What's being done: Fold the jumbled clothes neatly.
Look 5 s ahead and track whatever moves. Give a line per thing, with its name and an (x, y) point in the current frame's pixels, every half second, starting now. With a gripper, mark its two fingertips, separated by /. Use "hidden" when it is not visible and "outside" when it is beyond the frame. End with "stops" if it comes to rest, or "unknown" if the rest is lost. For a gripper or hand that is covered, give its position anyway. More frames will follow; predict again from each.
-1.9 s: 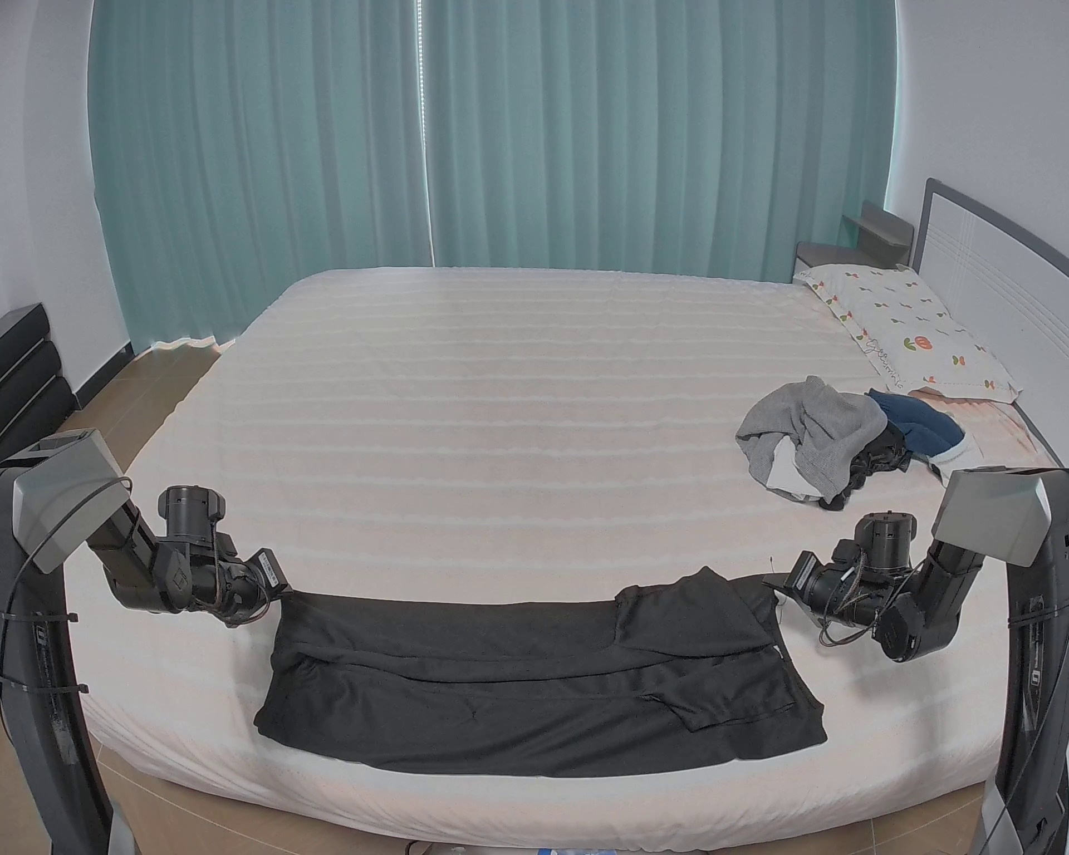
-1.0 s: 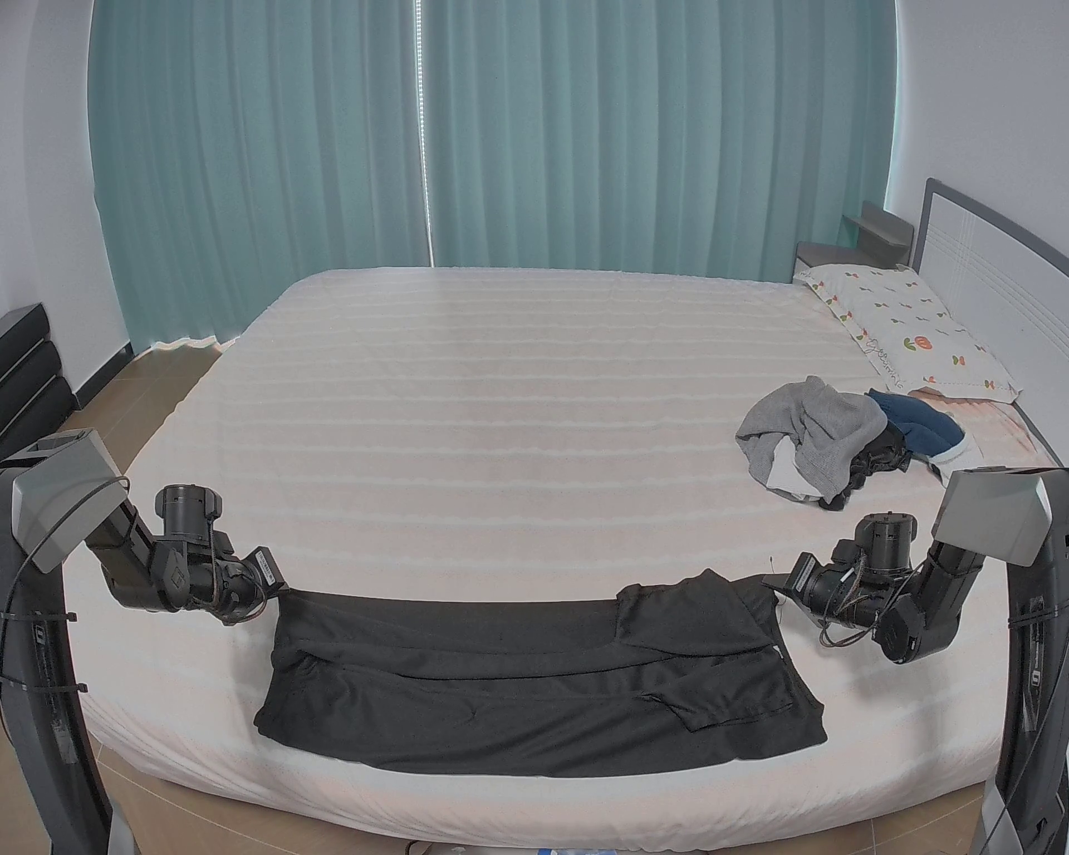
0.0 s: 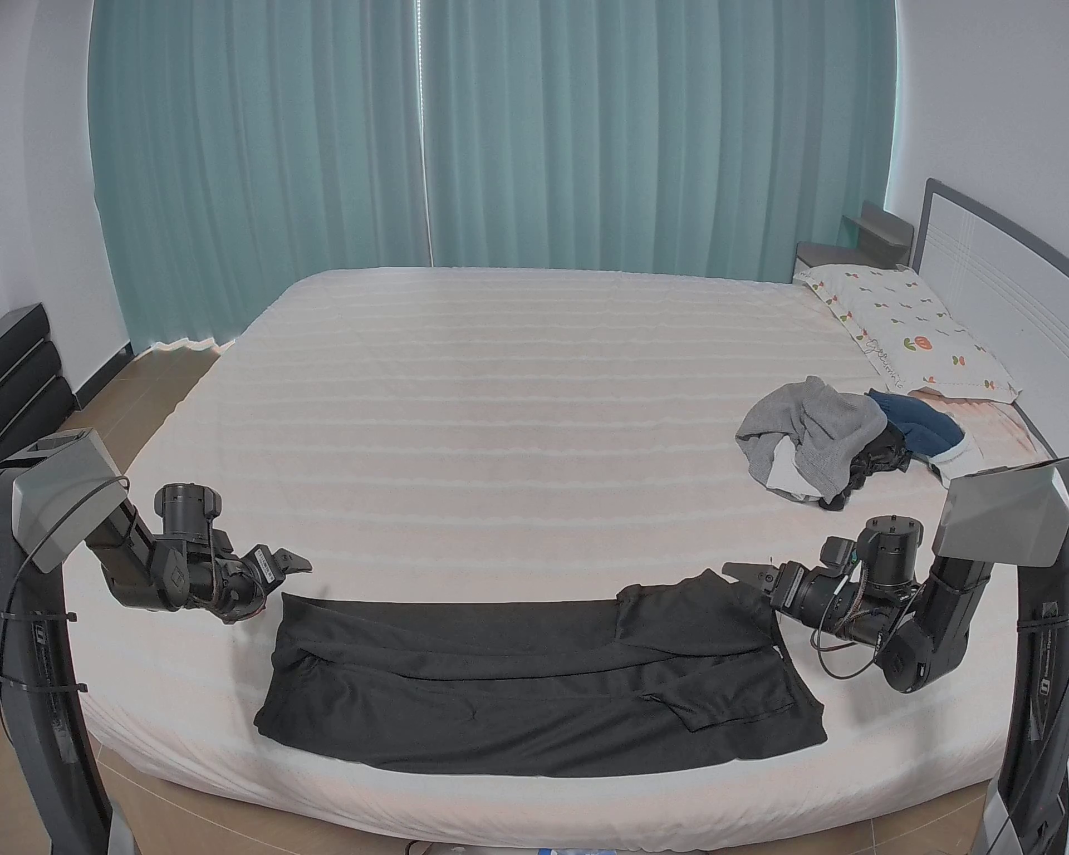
black T-shirt: (543, 680) (543, 680) (543, 680) (543, 681) (543, 681) (543, 681) (545, 663) stops
robot's left gripper: (263, 605)/(309, 569) (264, 605)/(309, 569) (264, 606)/(309, 569) (264, 605)/(309, 569) (265, 604)/(307, 563) (255, 643)/(291, 593) (247, 670)/(287, 625) (245, 692)/(295, 656) (276, 688)/(280, 686) (249, 694)/(252, 693) (231, 702)/(272, 684)
robot's right gripper: (730, 561)/(769, 583) (714, 592)/(752, 609) (744, 622)/(746, 623) (742, 619)/(759, 624) (736, 565)/(764, 603) (738, 554)/(764, 594) (743, 572)/(770, 614) (743, 577)/(771, 619) (744, 578)/(771, 620) (762, 574)/(788, 618) (761, 575)/(787, 619)

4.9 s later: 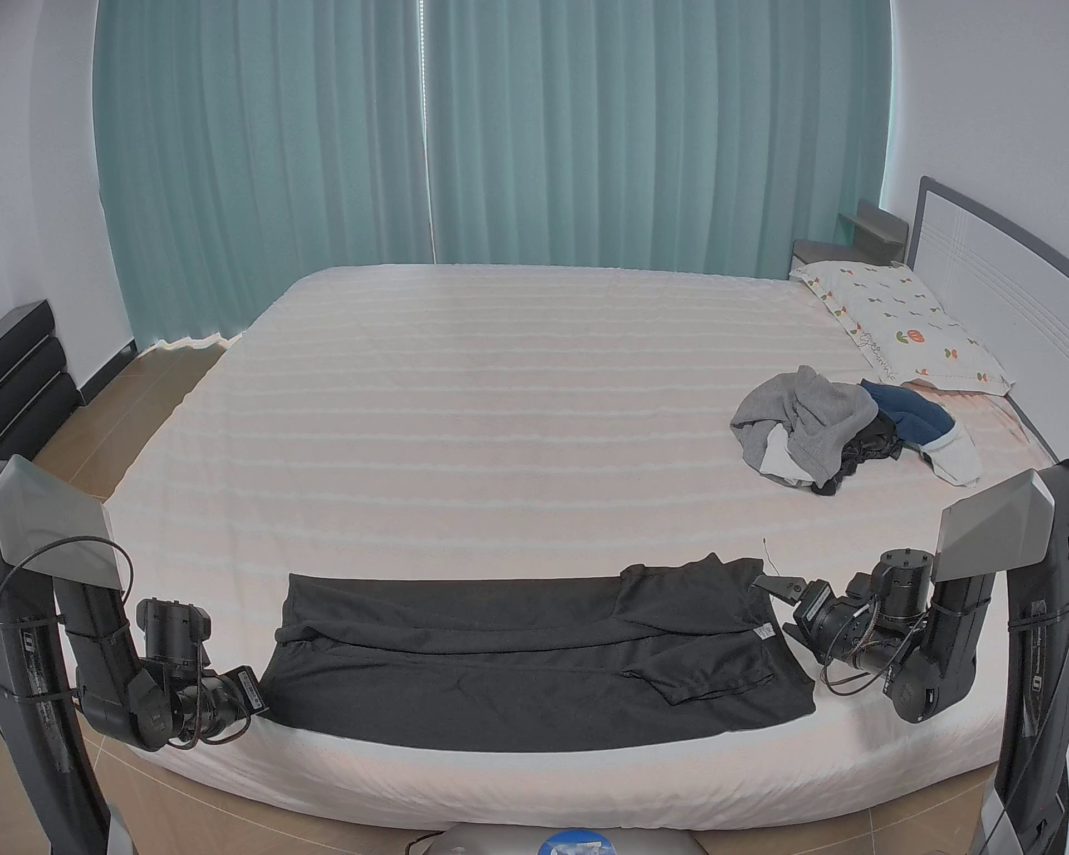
robot's left gripper: (242, 701)/(261, 693) (234, 669)/(285, 635) (267, 647)/(320, 620) (274, 652)/(324, 623) (283, 631)/(286, 630) (270, 637)/(273, 636) (251, 635)/(291, 617) (229, 617)/(284, 590) (273, 630)/(327, 603) (284, 648)/(340, 626) (301, 648)/(317, 641)

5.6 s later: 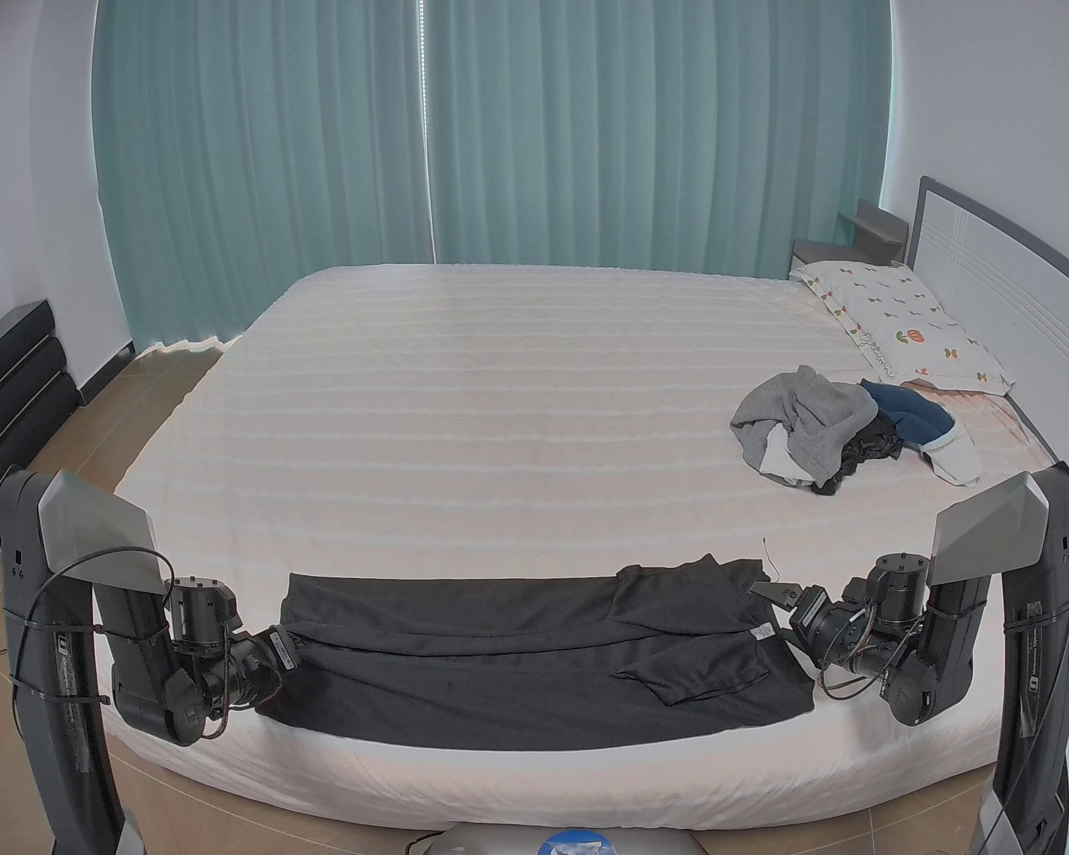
robot's left gripper: (286, 645)/(289, 644) (271, 651)/(311, 632) (278, 650)/(318, 608) stops
robot's right gripper: (756, 581)/(784, 624) (759, 573)/(786, 616) (708, 622)/(743, 663) (674, 659)/(720, 696) (667, 661)/(717, 696) (667, 650)/(718, 687) (694, 681)/(697, 683) (694, 679)/(697, 681) (676, 680)/(715, 702) (675, 636)/(729, 672) (658, 623)/(709, 661)

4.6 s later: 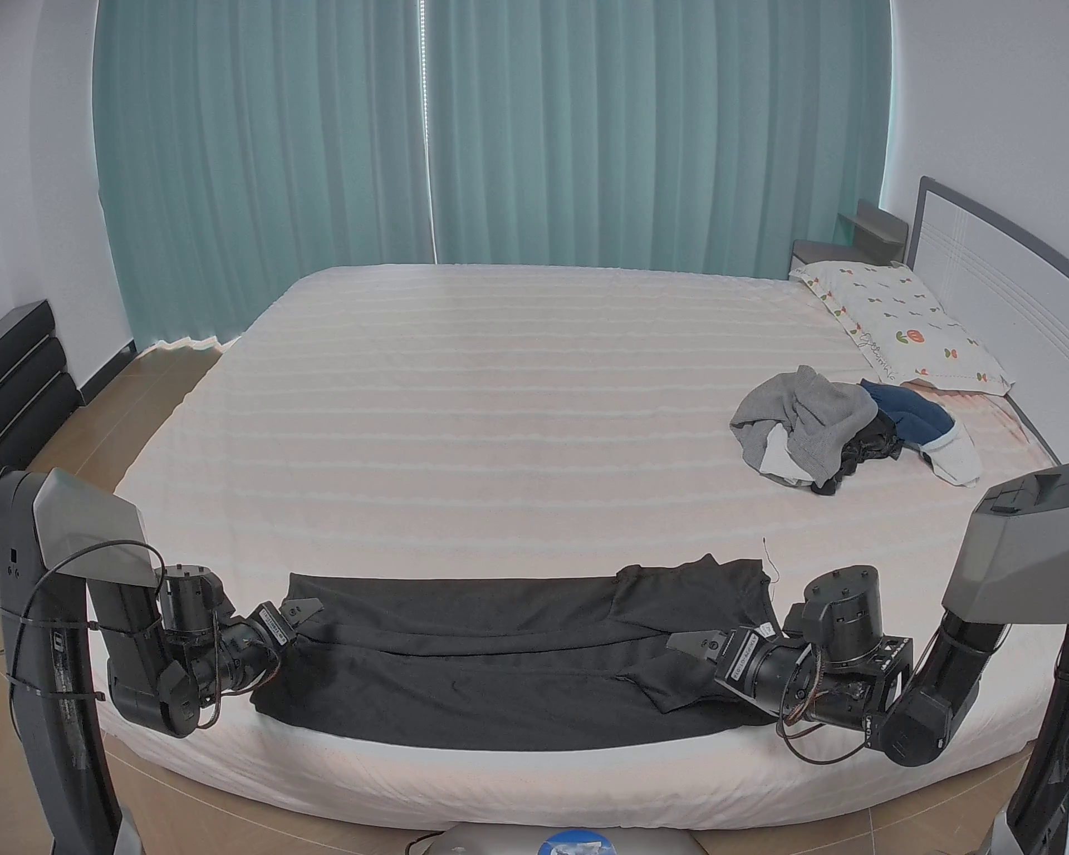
black T-shirt: (538, 658) (538, 658) (538, 658) (538, 667) (538, 683) (538, 683) (538, 683) (538, 683) (538, 683) (539, 670) (541, 657)
robot's left gripper: (276, 645)/(317, 606) (274, 643)/(315, 604) (259, 629)/(298, 588) (258, 625)/(299, 586) (257, 644)/(300, 604) (258, 637)/(314, 615) (274, 659)/(333, 645) (290, 664)/(323, 657) (303, 660)/(308, 659) (304, 652)/(309, 651) (316, 626)/(321, 624)
robot's right gripper: (675, 630)/(728, 667) (659, 627)/(710, 665) (683, 615)/(728, 657) (746, 552)/(770, 607) (741, 569)/(768, 621) (740, 573)/(768, 623) stops

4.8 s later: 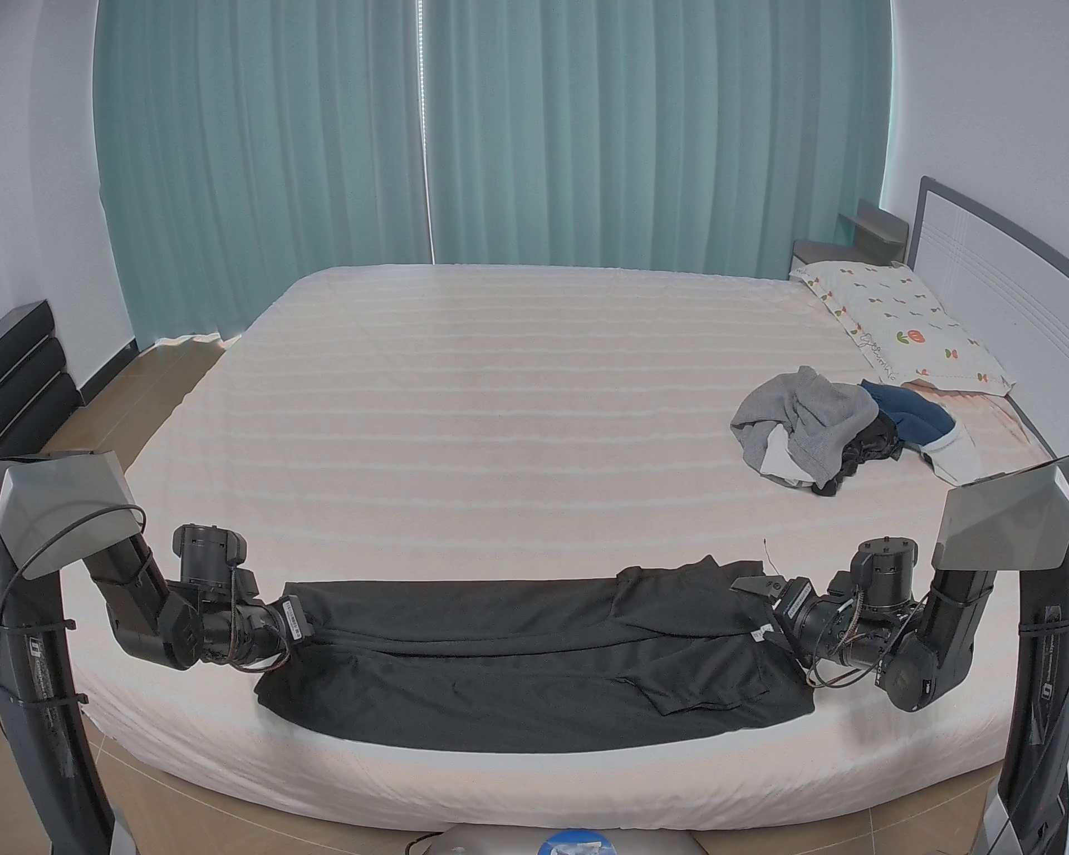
black T-shirt: (540, 658) (543, 656) (515, 656) (488, 658) (444, 661) (436, 670) (436, 670) (444, 654) (451, 639) (495, 633) (569, 634)
robot's left gripper: (309, 632)/(314, 630) (327, 622)/(332, 619) (345, 617)/(350, 615) (421, 598)/(428, 597) (498, 608)/(506, 606) (470, 630)/(552, 606) (424, 681)/(499, 641) (381, 684)/(441, 631) (359, 649)/(403, 585) stops
robot's right gripper: (738, 578)/(767, 627) (737, 578)/(766, 627) (737, 579)/(766, 627) (736, 582)/(766, 629) (735, 583)/(766, 629) (733, 586)/(765, 632) (733, 587)/(765, 632) (733, 587)/(765, 632) (733, 584)/(764, 629) (733, 585)/(764, 631) (701, 580)/(742, 624)

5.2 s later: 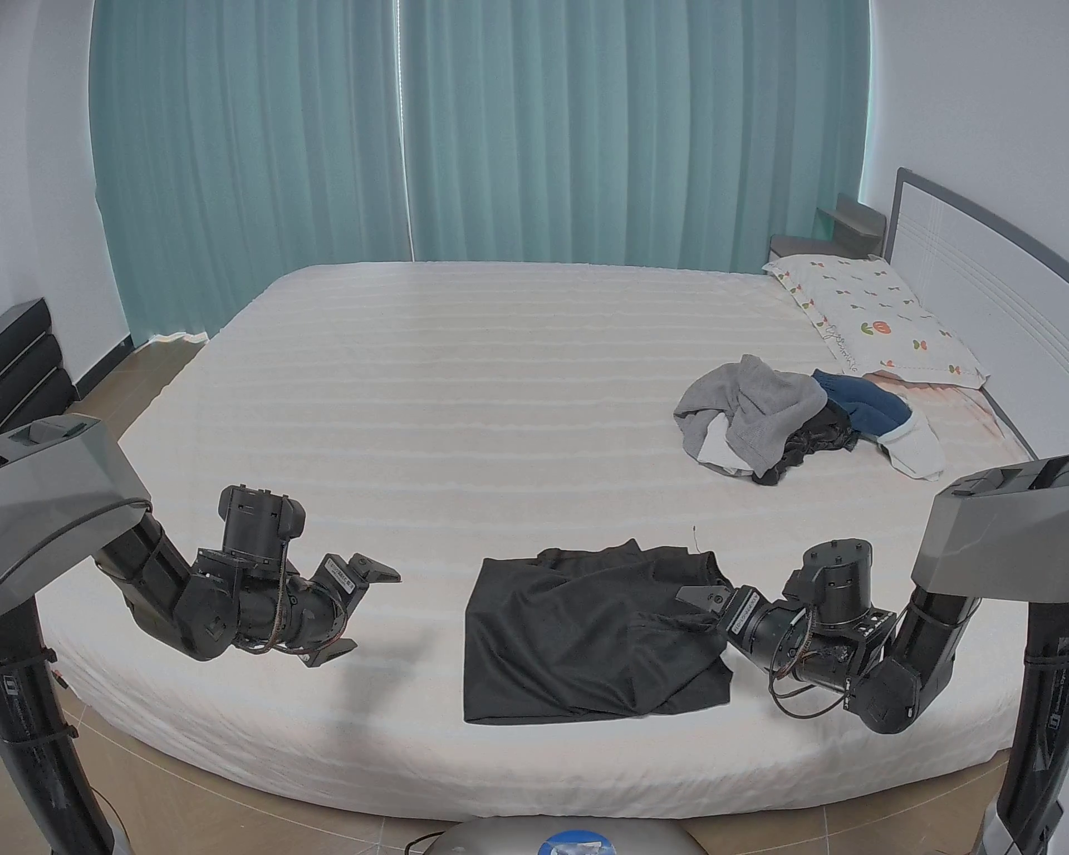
black T-shirt: (598, 635) (651, 638) (653, 643) (653, 643) (653, 643) (653, 643) (654, 643) (657, 645) (660, 658) (663, 670) (665, 680)
robot's right gripper: (687, 584)/(733, 626) (699, 589)/(762, 617) (693, 625)/(761, 639) (740, 656)/(810, 657) (736, 630)/(804, 639) (699, 634)/(767, 645) (738, 662)/(808, 658) (789, 677)/(859, 663) (798, 612)/(865, 617) (743, 549)/(788, 586) (737, 558)/(776, 593)

